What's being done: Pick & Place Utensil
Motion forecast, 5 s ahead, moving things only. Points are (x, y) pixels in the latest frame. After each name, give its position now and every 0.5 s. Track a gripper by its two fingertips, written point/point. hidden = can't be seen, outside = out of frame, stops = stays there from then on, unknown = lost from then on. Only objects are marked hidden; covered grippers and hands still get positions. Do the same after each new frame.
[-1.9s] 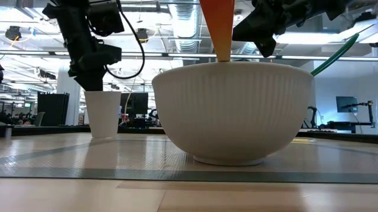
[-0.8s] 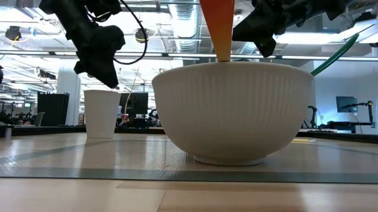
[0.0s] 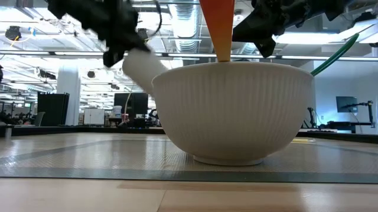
white cup: (149, 74) (148, 79) (145, 96) (143, 109) stops
yellow straw: (282, 140) (282, 140) (282, 140) (282, 140) (282, 140) (282, 140) (282, 140) hidden hidden (168, 25) (155, 43)
robot's left gripper: (148, 55)/(148, 54) (152, 49)/(152, 48) (152, 88)/(152, 88) (155, 83)/(156, 81) (168, 33)/(169, 27) (159, 13)/(161, 8) (150, 43)/(151, 40) (150, 43)/(151, 40) (149, 39)/(150, 36) (136, 12)/(136, 6) (132, 13)/(132, 8)
robot's right gripper: (231, 33)/(231, 38) (231, 33)/(231, 37) (231, 32)/(231, 36) (230, 35)/(230, 39) (239, 70)/(240, 71) (228, 113)/(233, 114) (224, 141)/(229, 140) (217, 126)/(218, 126) (192, 6)/(193, 6) outside outside

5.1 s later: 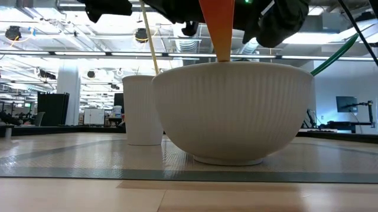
yellow straw: (151, 47) (137, 50) (126, 54) (129, 66) (132, 78) (134, 85) stops
robot's left gripper: (131, 13)/(131, 8) (130, 19)/(130, 14) (126, 14)/(126, 9) (111, 19)/(111, 15) (83, 16)/(79, 11) outside (82, 11)/(76, 5) (83, 15)/(77, 9) (81, 20)/(74, 14) (94, 42)/(89, 39) (95, 45)/(91, 40)
robot's right gripper: outside outside outside outside (282, 9)/(279, 16) (289, 23)/(286, 27) (290, 32)/(288, 34) (290, 37)/(289, 38) (286, 42)/(286, 42) (285, 43)/(285, 43) (284, 45)/(284, 46)

